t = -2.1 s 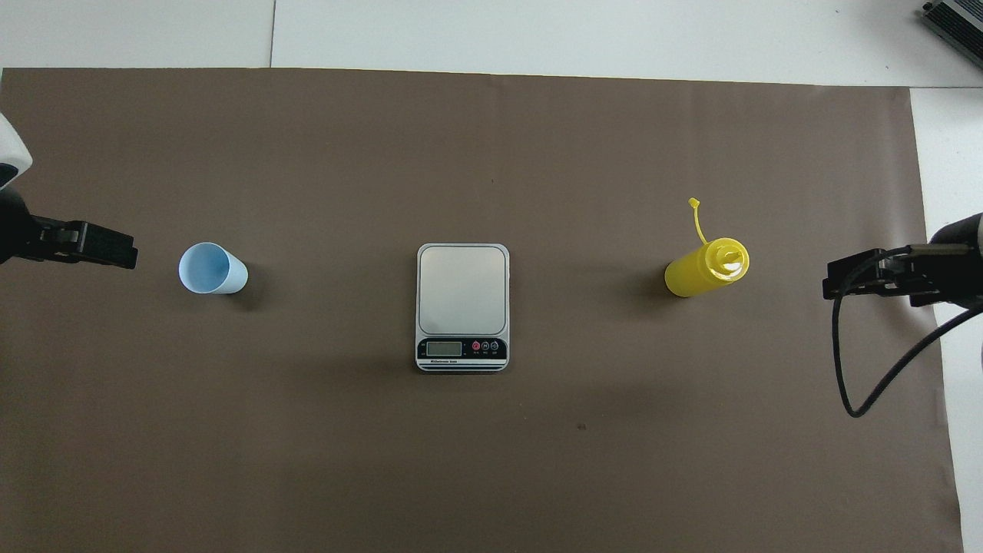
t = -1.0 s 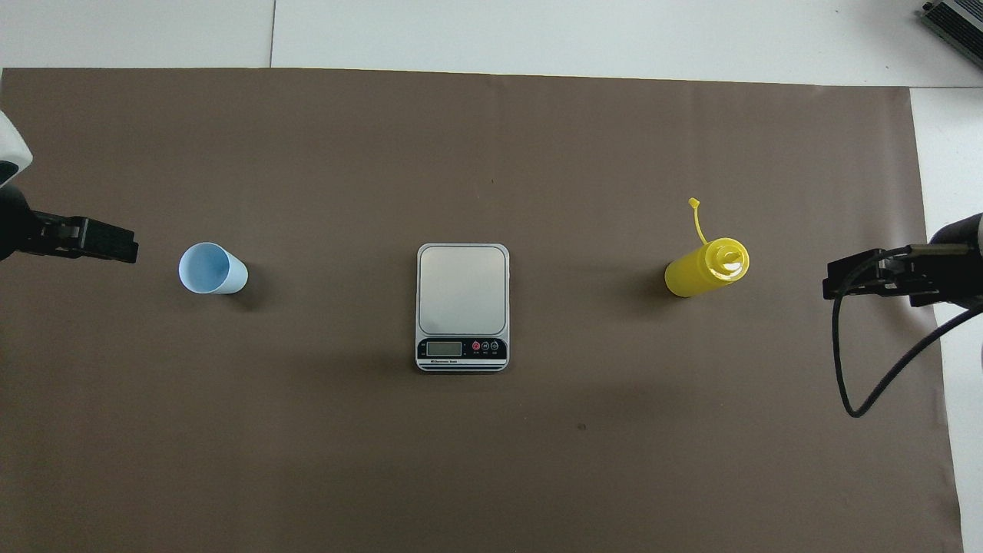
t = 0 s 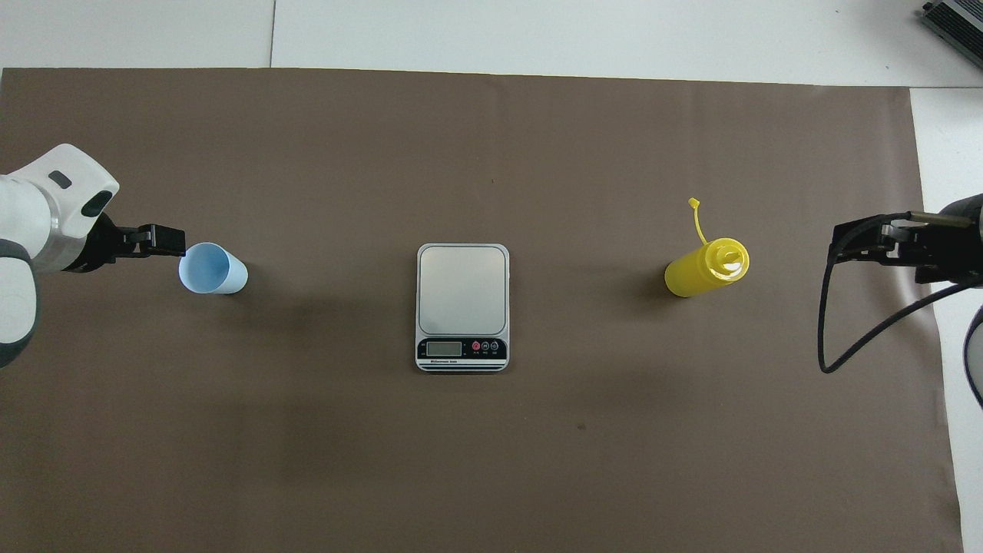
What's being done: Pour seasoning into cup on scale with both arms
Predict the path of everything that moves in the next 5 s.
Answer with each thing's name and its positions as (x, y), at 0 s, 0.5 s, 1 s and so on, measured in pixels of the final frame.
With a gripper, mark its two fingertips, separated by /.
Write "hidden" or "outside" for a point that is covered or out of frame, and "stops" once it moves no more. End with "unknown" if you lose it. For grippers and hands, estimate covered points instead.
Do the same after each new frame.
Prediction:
light blue cup: (214, 269) (214, 269) (214, 269) (212, 265) (207, 241) (236, 231) (360, 235) (419, 242) (454, 263) stops
robot's left gripper: (179, 244)/(115, 252) (188, 252)/(130, 263) (208, 260)/(155, 272) (196, 265)/(188, 266) (186, 241)/(183, 242) (251, 227)/(248, 227) (337, 244)/(335, 246) (413, 257)/(411, 258) (433, 270)/(431, 271) (433, 273)/(430, 274) (444, 260)/(407, 278)

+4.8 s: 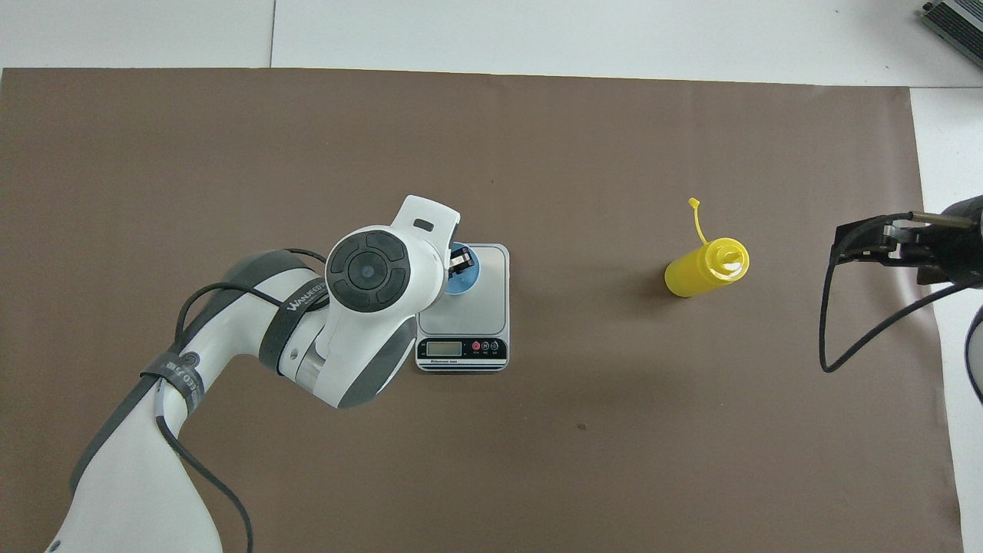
robot's left gripper: (441, 266)/(418, 277) (400, 240)/(343, 263) (294, 230)/(228, 243) (220, 241)/(151, 243) (170, 255)/(95, 252) (133, 250)/(49, 246) (115, 249)/(27, 245) (114, 249)/(28, 246) (113, 252)/(26, 251) stops
robot's right gripper: (921, 271)/(839, 253) (922, 271)/(839, 253) (922, 271)/(839, 253) (922, 272)/(839, 253) (922, 272)/(839, 253) (912, 259)/(830, 256) (882, 242)/(821, 266) (840, 246)/(803, 289) (810, 244)/(788, 293) (777, 248)/(759, 299) (755, 256)/(737, 306)

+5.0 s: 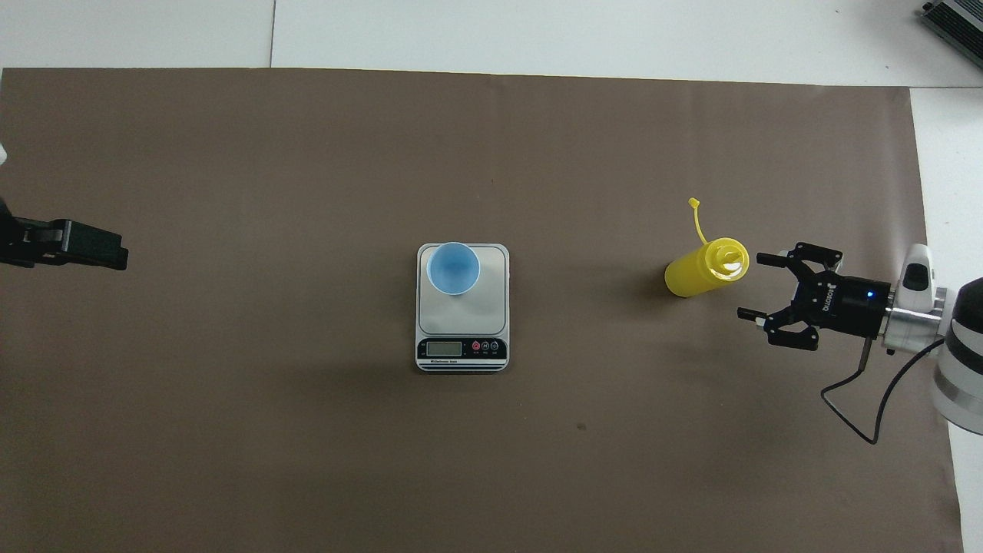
yellow squeeze bottle: (707, 269) (707, 269) (705, 267) (705, 256) (692, 228) (667, 209) (616, 206) (569, 209) (555, 221) (543, 224) (542, 216)
robot's right gripper: (756, 256)/(738, 306) (717, 254)/(700, 301) (705, 245)/(688, 292) (697, 240)/(685, 272) (706, 213)/(695, 242) (646, 192)/(628, 218) (588, 191)/(571, 219) (583, 192)/(567, 221) (560, 199)/(548, 228) (544, 200)/(541, 229) (535, 196)/(542, 224)

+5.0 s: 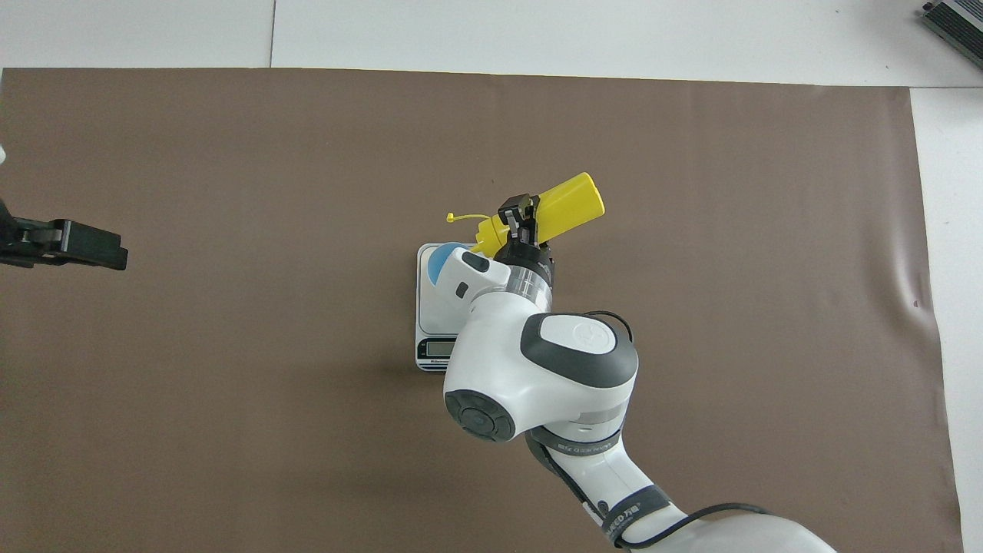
yellow squeeze bottle: (542, 215) (547, 210) (539, 212) (539, 212) (570, 202) (594, 192) (632, 191) (664, 209) (697, 237) (708, 247) (703, 261)
robot's right gripper: (534, 196)/(543, 223) (537, 191)/(551, 218) (528, 194)/(543, 220) (530, 191)/(541, 220) (573, 176)/(572, 209) (612, 168)/(602, 200) (636, 170)/(624, 202) (655, 189)/(644, 219) (695, 222)/(684, 250) (697, 236)/(684, 270) (720, 229)/(700, 280)

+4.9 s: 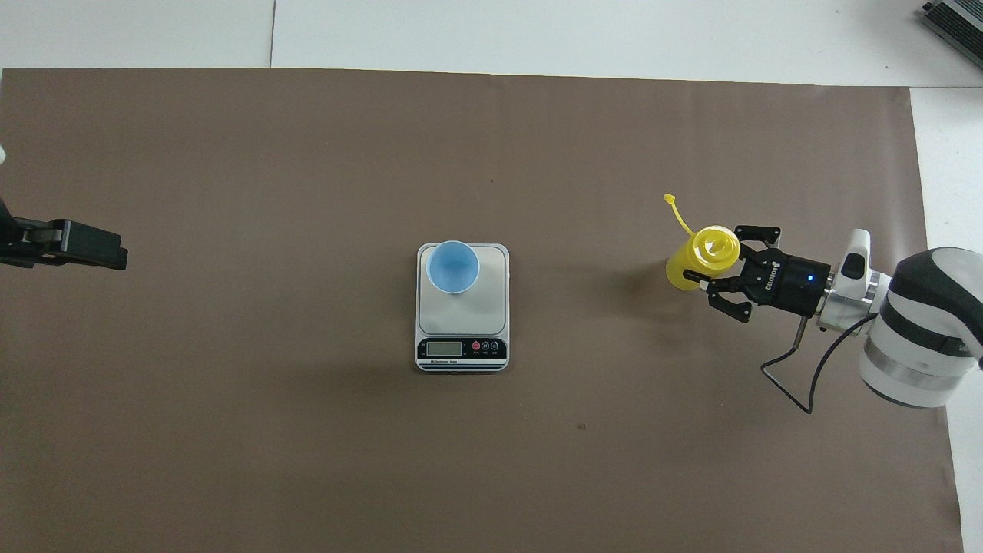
robot's left gripper: (113, 257)/(26, 256) (113, 257)/(26, 256) (110, 250)/(22, 250) (108, 251)/(21, 251) (95, 251)/(8, 253) (87, 250)/outside stops
robot's right gripper: (714, 230)/(693, 281) (747, 249)/(733, 304) (825, 240)/(807, 297) (846, 219)/(802, 267) (864, 231)/(789, 253) (914, 247)/(830, 255) (901, 265)/(819, 269) (908, 265)/(825, 267) (904, 253)/(821, 247) stops

